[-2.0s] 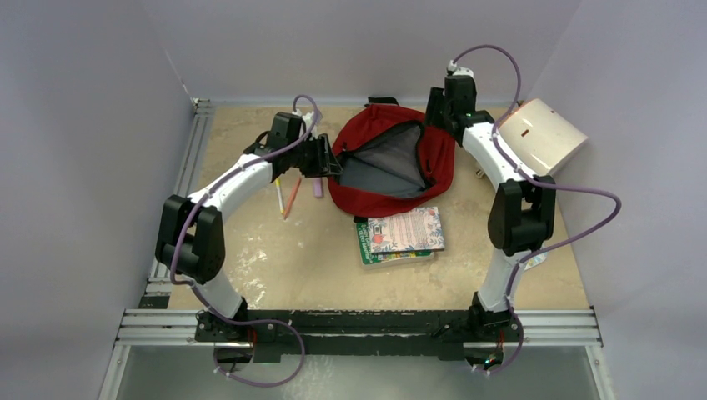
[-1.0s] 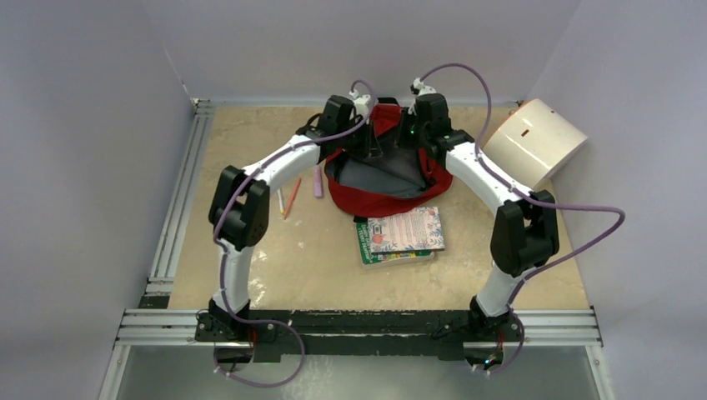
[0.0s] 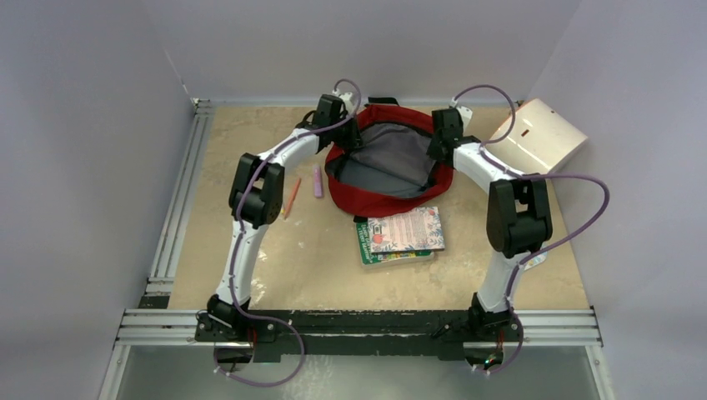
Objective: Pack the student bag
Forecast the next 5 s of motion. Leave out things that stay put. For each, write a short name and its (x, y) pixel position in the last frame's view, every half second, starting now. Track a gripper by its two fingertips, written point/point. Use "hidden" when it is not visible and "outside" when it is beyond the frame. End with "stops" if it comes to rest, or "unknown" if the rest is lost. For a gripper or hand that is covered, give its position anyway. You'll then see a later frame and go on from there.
pink floral book: (405, 230) (405, 230) (405, 230) (405, 230) (405, 230) (405, 230) (405, 230) (404, 228) (402, 222) (401, 216) (402, 198)
robot's left gripper: (364, 145)/(365, 145) (360, 143)/(360, 143) (318, 119)/(327, 119) (316, 184)/(334, 185) (351, 226)/(368, 230) (360, 231)/(376, 234) (367, 235)/(377, 237) (370, 235)/(378, 236) (370, 234)/(378, 235) (367, 230)/(378, 232) (359, 174)/(381, 181)
robot's right gripper: (436, 154)/(436, 154) (436, 152)/(436, 152) (433, 148)/(453, 156) (424, 171)/(444, 181) (433, 205)/(453, 217) (427, 218)/(449, 236) (420, 223)/(438, 241) (421, 221)/(435, 235) (423, 212)/(432, 219) (425, 210)/(428, 212) (432, 180)/(435, 182)

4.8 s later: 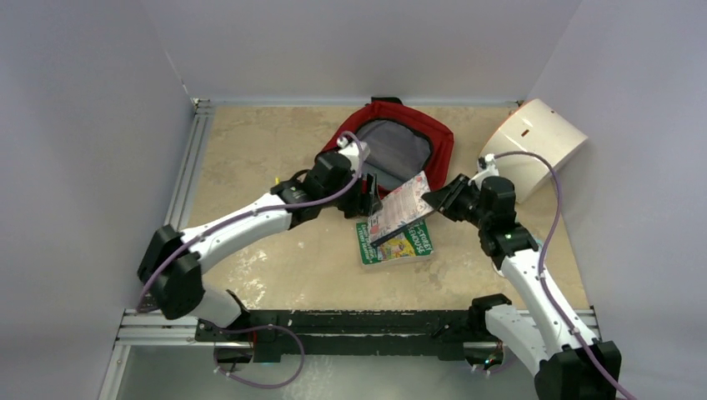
pink floral book: (400, 208) (405, 180) (411, 152) (409, 146) (406, 149) (403, 153) (393, 158) (390, 154) (388, 159) (395, 159) (423, 143)
robot's left gripper: (361, 200)/(381, 205) (358, 153)/(381, 168) (385, 144)/(404, 171) (403, 156)/(415, 185) (403, 150)/(410, 165) (404, 154)/(408, 160) (393, 160)/(397, 166) (391, 154)/(395, 160) (390, 162)/(394, 167) (383, 156)/(396, 174) (346, 157)/(368, 168)
robot's right gripper: (425, 195)/(428, 197) (445, 151)/(449, 154) (440, 143)/(443, 147) (439, 141)/(441, 145) (436, 142)/(439, 146) (434, 140)/(439, 148) (426, 135)/(436, 151) (419, 137)/(429, 152) (411, 146)/(418, 154) (415, 148)/(417, 151) (447, 136)/(451, 138)

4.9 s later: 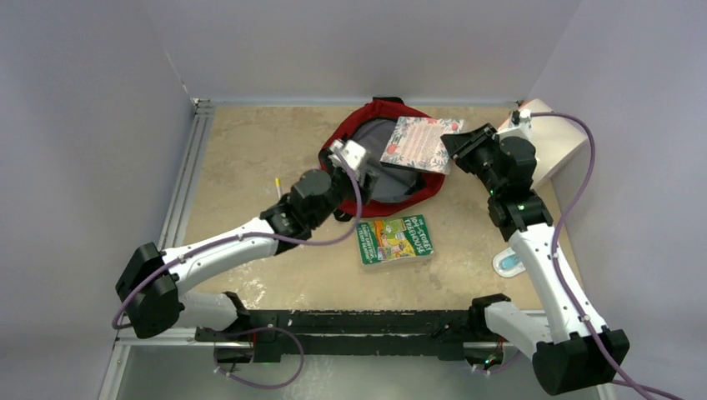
pink floral book: (421, 144) (433, 141) (440, 142) (438, 149) (437, 152) (437, 152) (440, 147) (421, 148) (398, 157) (378, 163) (372, 149)
robot's left gripper: (355, 159)/(377, 172) (342, 149)/(359, 147) (356, 160)/(370, 151) (360, 169)/(373, 158) (367, 165)/(378, 154) (367, 160)/(377, 149) (367, 142)/(368, 141) (368, 135)/(369, 134) (367, 128)/(368, 127) stops
robot's right gripper: (445, 136)/(448, 139) (460, 127)/(464, 130) (460, 135)/(464, 138) (458, 142)/(462, 145) (457, 147)/(461, 149) (457, 147)/(461, 150) (461, 143)/(465, 146) (445, 137)/(449, 138) (410, 152)/(414, 149) (386, 160)/(390, 156) (373, 142)/(377, 138)

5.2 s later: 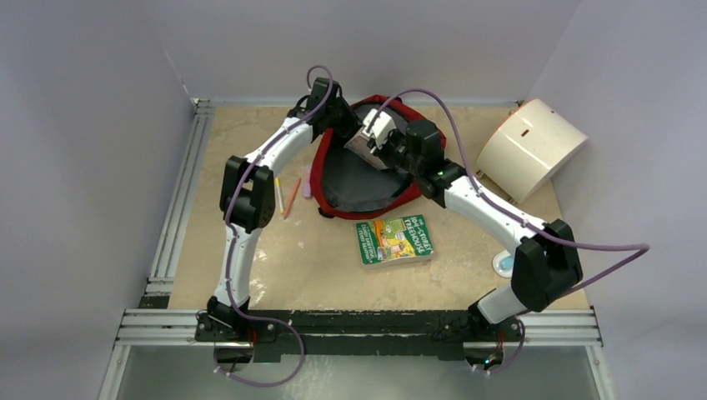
pink floral book: (371, 148) hidden (378, 150) (383, 150) stops
robot's left gripper: (368, 127)/(369, 126) (369, 126)/(369, 125) (370, 124)/(371, 124) (372, 125)/(372, 125) (371, 127)/(372, 126) (371, 127)/(371, 127) (370, 128)/(371, 127) (370, 128)/(371, 127) (370, 130)/(372, 127) (361, 139)/(370, 130) (337, 163)/(350, 158)
robot's right gripper: (372, 143)/(375, 139) (370, 141)/(373, 137) (373, 142)/(375, 138) (376, 147)/(377, 143) (384, 147)/(385, 143) (380, 145)/(381, 142) (371, 159)/(379, 143) (361, 164)/(376, 141) (366, 186)/(392, 166) (381, 176)/(410, 178) (415, 187)/(440, 203)

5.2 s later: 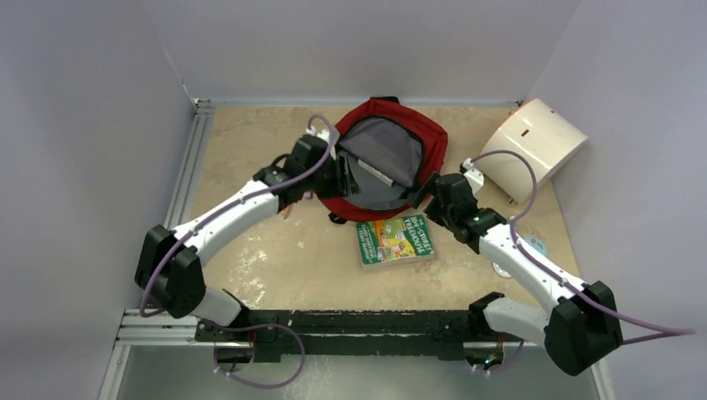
green illustrated book: (394, 240) (394, 240) (391, 241) (380, 243) (371, 242) (372, 242) (370, 239) (366, 228) (367, 221) stops
robot's left gripper: (344, 191)/(358, 190) (352, 234)/(366, 234) (352, 245)/(366, 245) (343, 249)/(360, 247) (340, 245)/(343, 245) (341, 245)/(344, 244) (335, 246)/(345, 244) (323, 194)/(343, 197) (346, 189)/(357, 209) (364, 193)/(367, 212) (368, 203)/(368, 210)
robot's right gripper: (414, 199)/(439, 214) (412, 221)/(437, 235) (403, 230)/(429, 240) (385, 240)/(409, 245) (381, 243)/(405, 247) (386, 243)/(405, 247) (399, 241)/(399, 241) (395, 222)/(395, 222) (395, 213)/(396, 213) stops

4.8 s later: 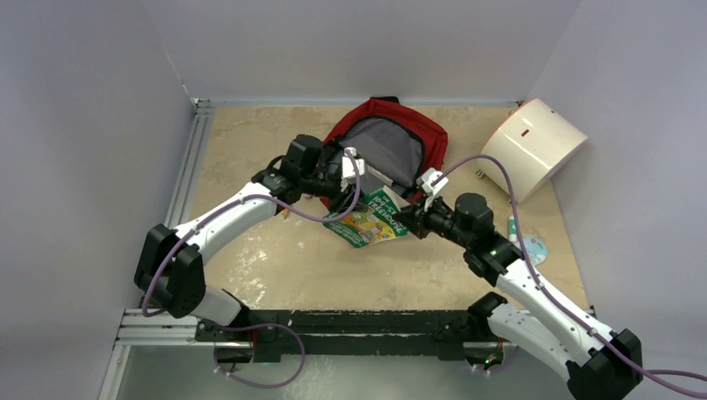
green illustrated book: (367, 218) (363, 221) (362, 221) (362, 218) (365, 214) (387, 196) (431, 156) stops
robot's left gripper: (368, 202)/(368, 209) (367, 207)/(366, 214) (363, 208)/(361, 215) (363, 206)/(361, 213) (363, 204)/(362, 211) (368, 174)/(370, 199) (341, 132)/(363, 141) (348, 151)/(366, 141) (348, 161)/(366, 148) (351, 160)/(366, 147) (354, 154)/(369, 142)
robot's right gripper: (395, 212)/(395, 211) (391, 212)/(403, 198) (387, 213)/(400, 184) (380, 223)/(389, 192) (379, 217)/(383, 203) (395, 201)/(398, 196) (438, 160)/(444, 161) stops

